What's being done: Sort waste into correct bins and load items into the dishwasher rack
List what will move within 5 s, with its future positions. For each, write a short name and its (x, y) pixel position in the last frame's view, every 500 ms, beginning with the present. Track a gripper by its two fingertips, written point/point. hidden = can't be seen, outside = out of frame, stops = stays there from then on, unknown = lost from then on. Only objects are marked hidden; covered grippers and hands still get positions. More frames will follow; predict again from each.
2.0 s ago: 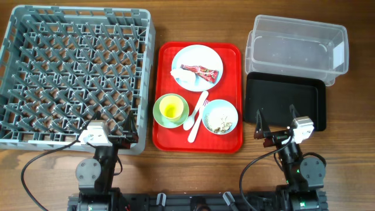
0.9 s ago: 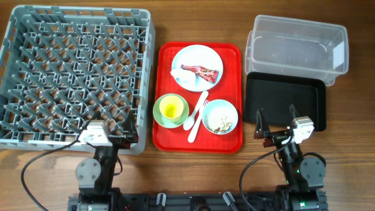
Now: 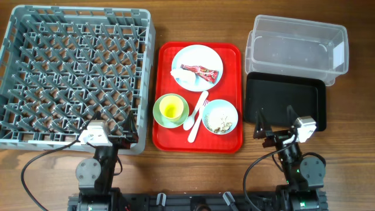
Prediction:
crumpled white napkin: (183, 75) (183, 75) (183, 75) (183, 75) (183, 75) (183, 75) (183, 75) (183, 76) (200, 56) (246, 36) hidden
robot's right gripper: (259, 110)/(287, 106) (252, 106)/(280, 101) (243, 98)/(269, 91) (229, 62)/(255, 51) (186, 69)/(205, 53) (181, 80)/(199, 68) (182, 82)/(197, 71) (189, 78)/(190, 78) (201, 64)/(201, 63) (265, 39)/(268, 39) (252, 41)/(271, 40)

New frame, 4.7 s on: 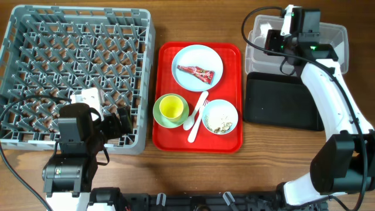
crumpled white napkin: (270, 31) hidden hidden (270, 63) (270, 63) (270, 63) hidden (270, 63) (270, 63) (269, 65) (269, 67)
red wrapper: (197, 73) (197, 73) (197, 73) (197, 74) (196, 74) (201, 58) (210, 35) hidden (278, 59) stops
robot's right gripper: (267, 39)/(285, 40) (220, 63)/(237, 52) (192, 86)/(205, 66) (194, 87)/(207, 69) (197, 87)/(206, 76) (203, 81)/(203, 81) (257, 36)/(257, 36) (274, 39)/(286, 47) (272, 45)/(272, 45) (268, 60)/(268, 60) (271, 61)/(271, 62)

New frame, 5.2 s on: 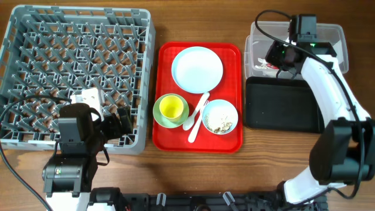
light blue bowl: (220, 117) (220, 117) (220, 117) (220, 117) (220, 117) (226, 108) (251, 97) (255, 94) (262, 91) (273, 86) (284, 81)
rice and food scraps: (220, 123) (220, 123) (220, 123) hidden hidden hidden (253, 103) (258, 103) (265, 103) (274, 105) (282, 106)
robot's right gripper: (273, 57)/(276, 58) (256, 73)/(272, 75) (206, 108)/(221, 103) (201, 127)/(210, 124) (206, 127)/(206, 127) (206, 118)/(207, 118) (236, 91)/(236, 91) (247, 90)/(247, 90) (269, 80)/(269, 81) (287, 78)/(287, 78) (293, 69)/(293, 69)

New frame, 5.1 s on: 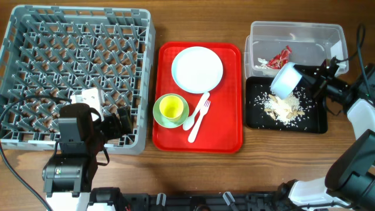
light blue bowl: (286, 80) (282, 82) (278, 85) (273, 88) (250, 83) (227, 73) (206, 50) (194, 68) (191, 72) stops
robot's right gripper: (294, 67)/(294, 67) (296, 64)/(296, 64) (292, 64)/(292, 65) (271, 80)/(271, 80) (256, 88)/(257, 88) (211, 82)/(211, 82) (191, 66)/(192, 66) (185, 81)/(190, 77) (186, 80)/(194, 76) (176, 101)/(185, 98) (180, 107)/(185, 106)

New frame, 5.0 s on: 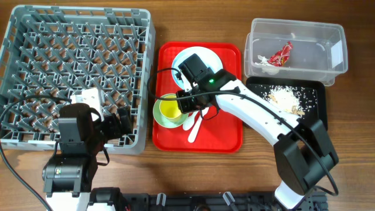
yellow cup: (171, 108) (176, 111) (188, 94) (186, 87) (182, 86) (181, 86) (182, 87) (183, 86) (184, 84) (163, 88) (129, 96)
robot's left gripper: (97, 114)/(128, 109) (97, 114)/(128, 109) (98, 114)/(128, 108) (141, 89)/(161, 88) (185, 93)/(193, 102) (183, 90)/(189, 100) (179, 87)/(185, 97) (180, 89)/(183, 96) (179, 86)/(183, 93) (168, 83)/(175, 87) (123, 90)/(134, 86)
robot's right gripper: (180, 107)/(185, 106) (185, 111)/(185, 111) (198, 93)/(198, 93) (195, 88)/(195, 88) (188, 88)/(188, 88) (188, 90)/(188, 90) (189, 90)/(189, 90) (189, 90)/(189, 90) (187, 90)/(189, 91) (195, 83)/(200, 84) (222, 87)/(231, 88)

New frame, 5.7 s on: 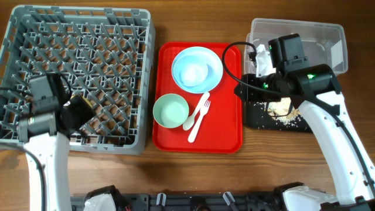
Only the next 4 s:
yellow cup: (81, 107) (92, 114) (93, 115) (94, 116) hidden (94, 116) stops
green bowl: (171, 111) (171, 111) (171, 111) (171, 111) (171, 111) (171, 111) (171, 111) (169, 107) (142, 86)
robot's left gripper: (72, 121)/(87, 109) (78, 123)/(96, 110) (71, 113)/(97, 94) (102, 109)/(131, 97) (148, 98)/(178, 96) (178, 106)/(197, 107) (186, 111)/(190, 111) (187, 110)/(187, 110) (177, 90)/(177, 90)
robot's right gripper: (236, 91)/(246, 91) (236, 91)/(247, 92) (238, 91)/(252, 92) (228, 88)/(246, 89) (259, 84)/(283, 96) (279, 87)/(305, 102) stops

